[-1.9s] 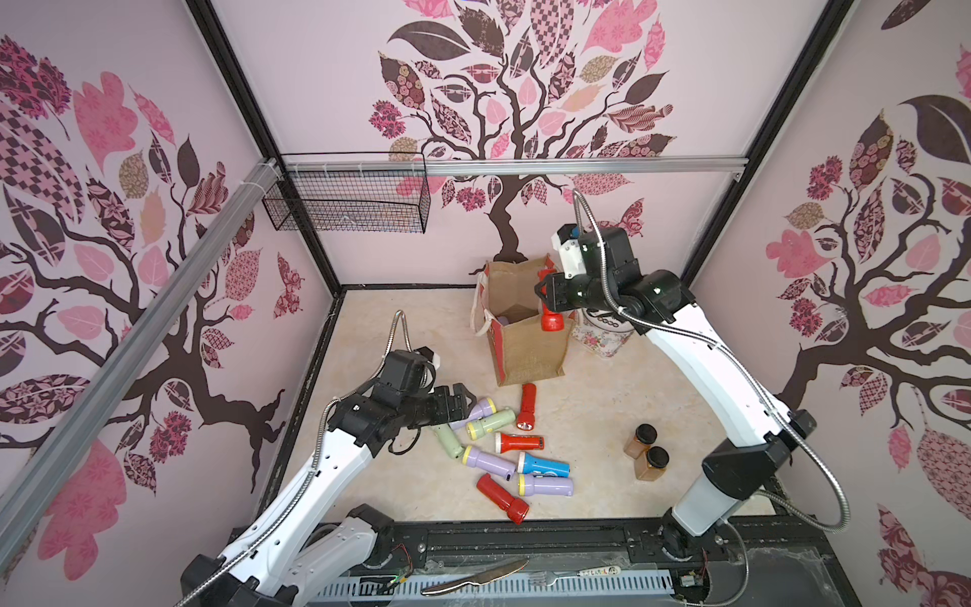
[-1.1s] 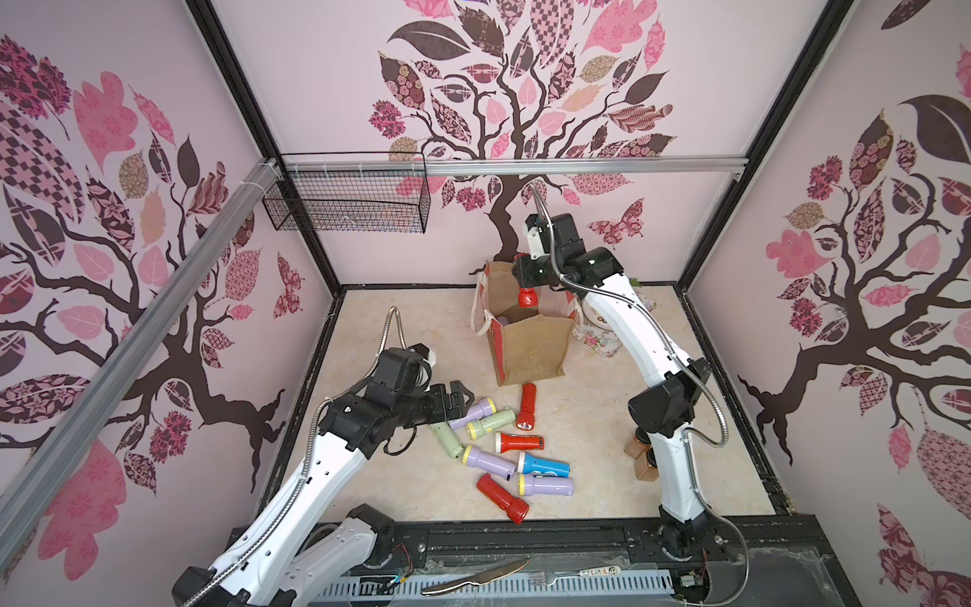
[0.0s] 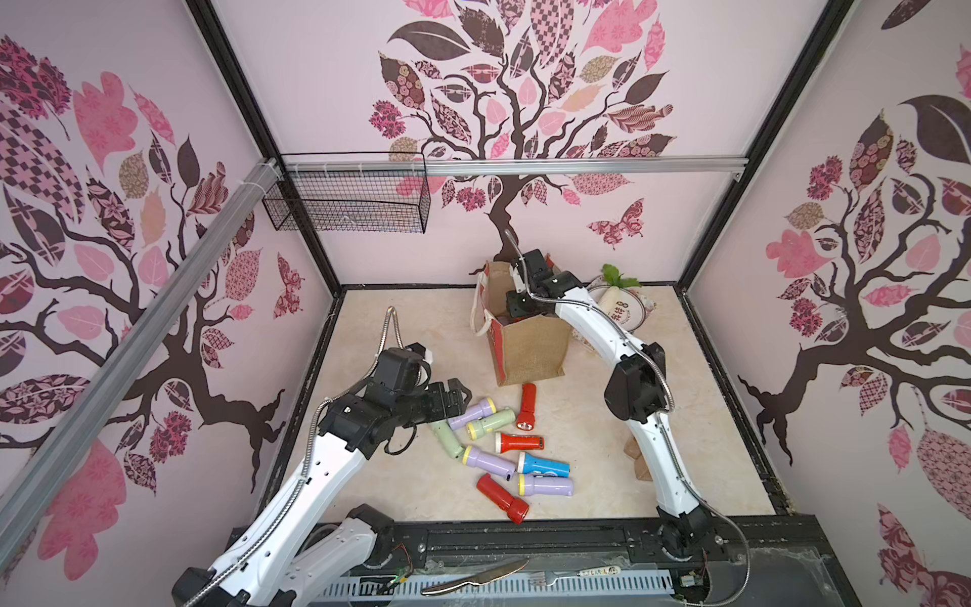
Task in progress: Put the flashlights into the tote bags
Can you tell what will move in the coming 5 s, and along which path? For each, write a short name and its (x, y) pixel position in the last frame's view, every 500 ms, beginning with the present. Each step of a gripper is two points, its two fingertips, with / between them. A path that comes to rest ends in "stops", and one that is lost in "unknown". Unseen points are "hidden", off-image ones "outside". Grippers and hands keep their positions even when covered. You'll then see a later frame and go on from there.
green flashlight: (446, 437) (446, 437) (446, 437) (446, 437) (446, 437) (446, 437) (444, 438) (443, 432) (445, 384) (454, 333) (503, 285)
left gripper: (469, 405)/(466, 385) (469, 405)/(466, 385) (467, 408)/(464, 388) (460, 419)/(463, 400) (447, 437)/(460, 421) (435, 449)/(457, 436) (435, 449)/(455, 438) (435, 443)/(453, 434) (441, 396)/(457, 388) (454, 345)/(469, 338) (502, 297)/(517, 290)
right gripper: (508, 313)/(526, 311) (504, 314)/(526, 314) (504, 284)/(516, 296) (521, 303)/(534, 321) (542, 361)/(560, 380) (543, 375)/(563, 395) (544, 376)/(564, 396) (545, 377)/(565, 398) (547, 379)/(569, 401) (550, 381)/(573, 404) (555, 382)/(578, 405)

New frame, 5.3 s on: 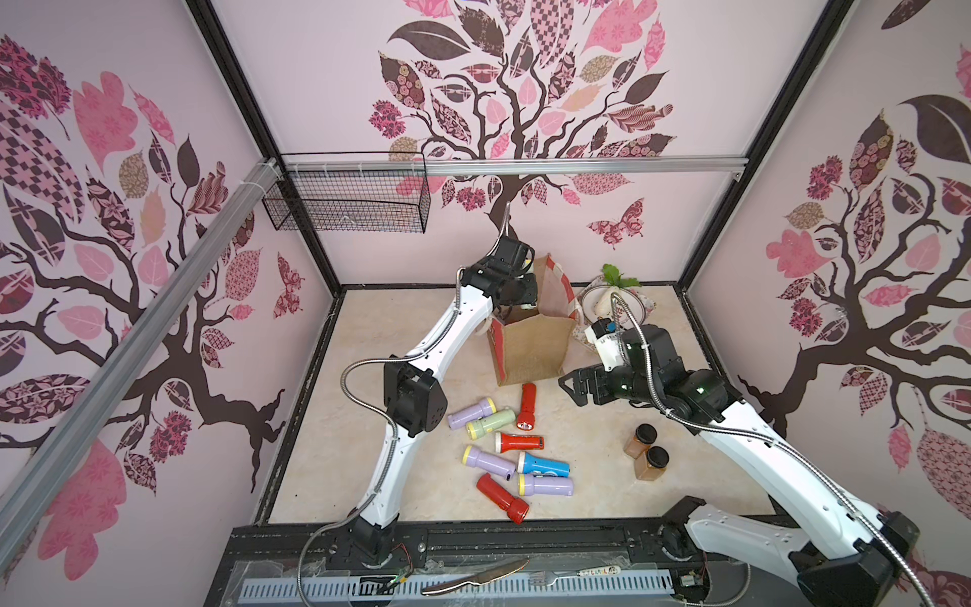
green flashlight: (523, 290) hidden hidden (531, 314) stops
left gripper: (520, 300)/(536, 294) (522, 314)/(537, 308) (522, 310)/(541, 300) (533, 290)/(541, 274) (523, 285)/(528, 267) (483, 358)/(485, 340) (448, 424)/(449, 406) (425, 464)/(430, 447) (412, 480)/(420, 463) stops
right gripper: (558, 381)/(580, 405) (558, 381)/(580, 405) (559, 379)/(580, 404) (562, 376)/(582, 401) (566, 379)/(586, 404) (557, 415)/(582, 435) (540, 444)/(566, 460) (513, 470)/(535, 485) (493, 487)/(513, 502) (488, 495)/(507, 508) (486, 497)/(506, 508)

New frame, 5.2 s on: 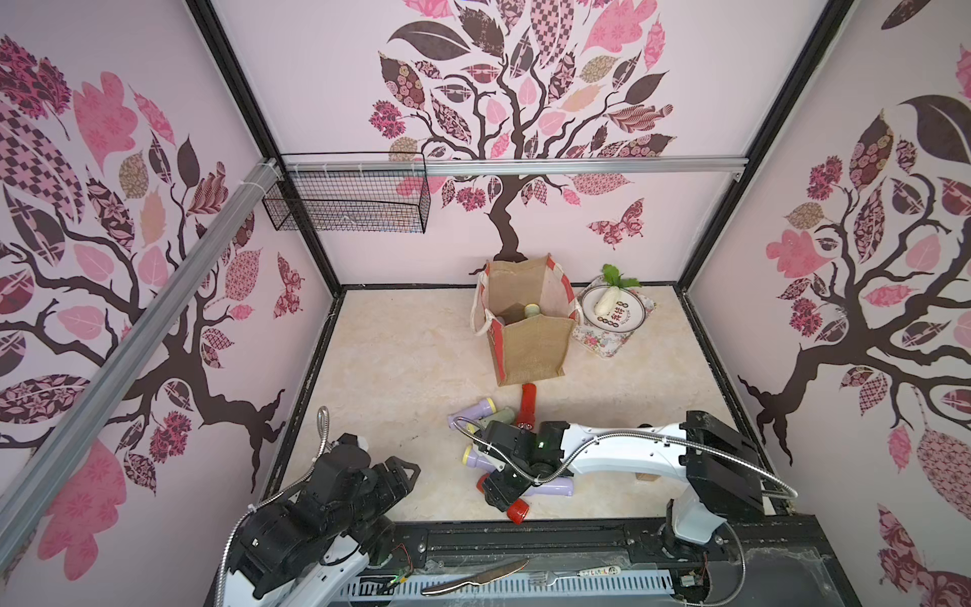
red flashlight: (502, 498) (503, 498) (504, 498) (505, 495) (500, 472) (504, 402) (509, 321) (513, 280) (513, 297) (512, 311) (511, 317)
left gripper: (410, 484)/(419, 467) (409, 486)/(418, 469) (408, 487)/(417, 470) (414, 483)/(422, 464) (413, 478)/(427, 450) (424, 457)/(438, 429) (438, 433)/(451, 406) (447, 416)/(458, 388) (446, 412)/(455, 383) stops
right gripper: (485, 498)/(505, 508) (487, 500)/(506, 503) (492, 501)/(508, 492) (495, 501)/(511, 490) (491, 479)/(509, 469) (495, 408)/(513, 400) (500, 324)/(518, 320) (504, 280)/(522, 278) (504, 295)/(522, 294) (502, 300)/(520, 303) (500, 285)/(516, 296)

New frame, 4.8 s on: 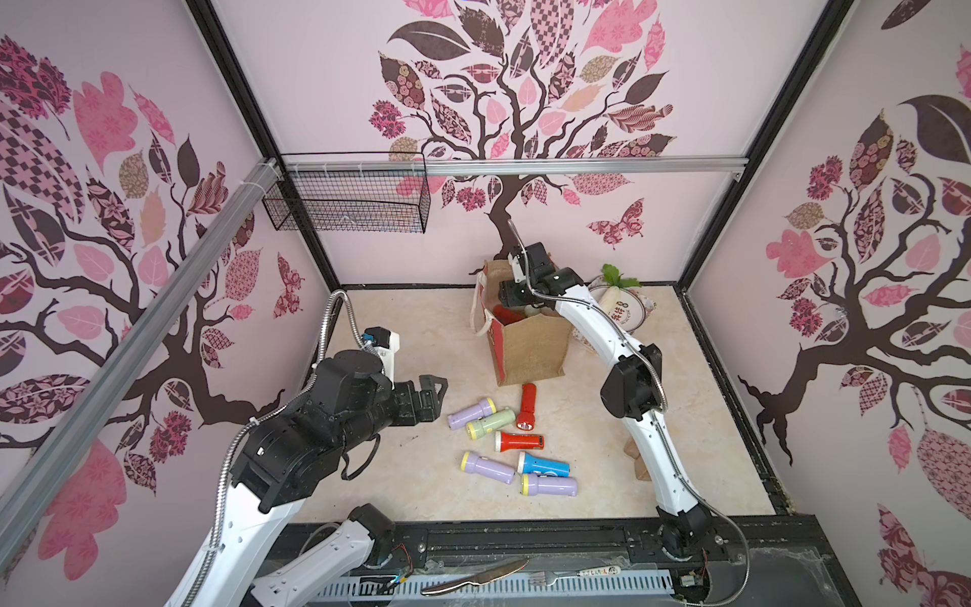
purple flashlight: (472, 413) (472, 413) (472, 413) (472, 413) (472, 413) (472, 413) (472, 413) (465, 408) (460, 401) (459, 395) (459, 379)
left gripper: (439, 410)/(448, 381) (446, 417)/(454, 390) (454, 419)/(460, 394) (462, 420)/(467, 397) (470, 422)/(473, 401) (473, 418)/(468, 399) (476, 416)/(464, 402) (473, 413)/(457, 403) (471, 407)/(453, 401) (470, 401)/(452, 396) (470, 385)/(452, 381)
right gripper: (499, 296)/(517, 303) (501, 269)/(513, 284) (514, 321)/(534, 339) (528, 374)/(554, 394) (542, 426)/(575, 449) (540, 424)/(575, 448) (538, 421)/(571, 444) (537, 418)/(570, 442) (538, 415)/(571, 440) (539, 411)/(572, 437) (542, 407)/(574, 434)

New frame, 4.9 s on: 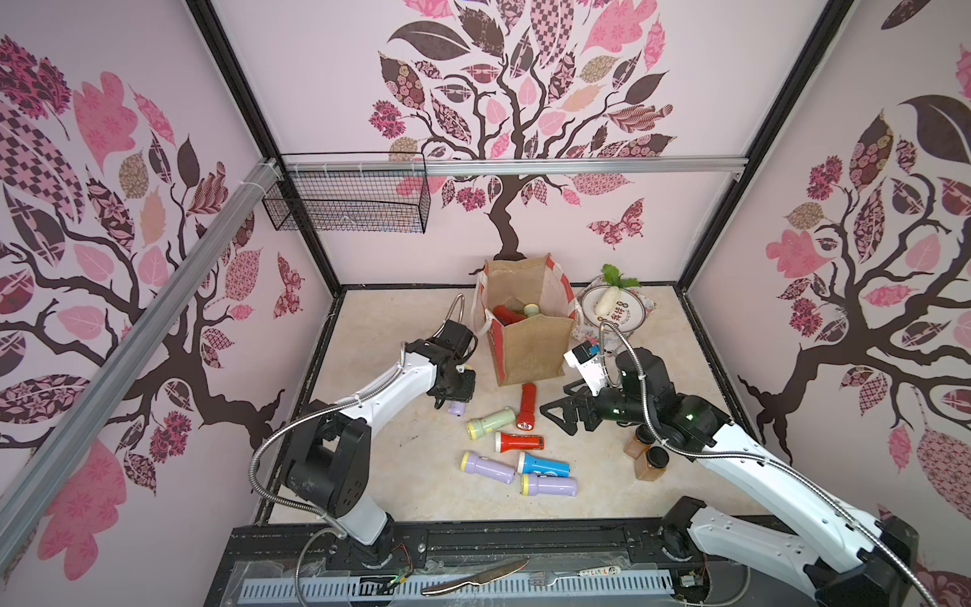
purple flashlight: (458, 390) (463, 333) (482, 290) (510, 283) (522, 292) hidden hidden (540, 308) stops
left gripper: (469, 396)/(451, 392) (473, 342)/(456, 337) (493, 300)/(476, 297) (521, 291)/(504, 289) (532, 299)/(515, 298) (535, 303)/(515, 305) (532, 304)/(515, 302) (520, 302)/(515, 288) (494, 339)/(495, 318) (470, 392)/(473, 371) (457, 423)/(465, 402)
right gripper: (540, 408)/(572, 434) (548, 403)/(581, 433) (555, 402)/(588, 435) (560, 406)/(592, 439) (563, 409)/(595, 441) (565, 409)/(596, 441) (566, 409)/(594, 439) (565, 409)/(589, 436) (564, 411)/(585, 433) (558, 427)/(581, 446) (551, 450)/(575, 468)

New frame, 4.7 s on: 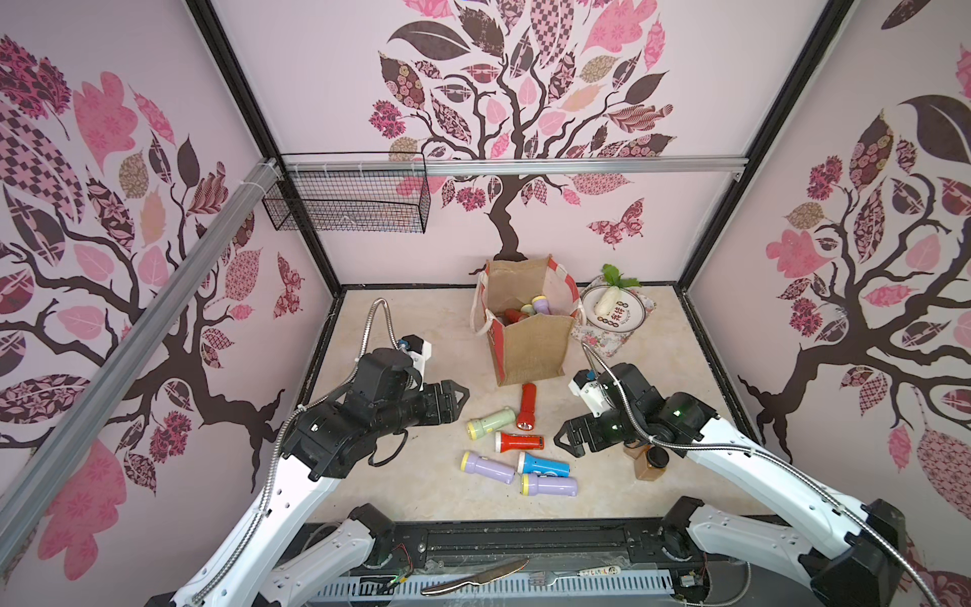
purple flashlight: (549, 486) (549, 486) (549, 486) (549, 486) (549, 486) (549, 486) (549, 486) (550, 486) (548, 482) (537, 462) (526, 426)
left gripper: (463, 411)/(469, 390) (453, 434)/(461, 412) (449, 434)/(458, 413) (449, 433)/(457, 412) (446, 436)/(453, 418) (444, 442)/(450, 425) (443, 444)/(449, 428) (444, 444)/(450, 427) (445, 442)/(451, 426) (446, 439)/(452, 422) (451, 429)/(457, 411)
right gripper: (554, 440)/(578, 457) (548, 459)/(572, 477) (544, 470)/(570, 488) (539, 485)/(560, 501) (539, 490)/(559, 506) (539, 493)/(558, 507) (540, 492)/(558, 501) (542, 494)/(561, 492) (543, 491)/(561, 480) (532, 473)/(551, 462) (520, 439)/(539, 428)

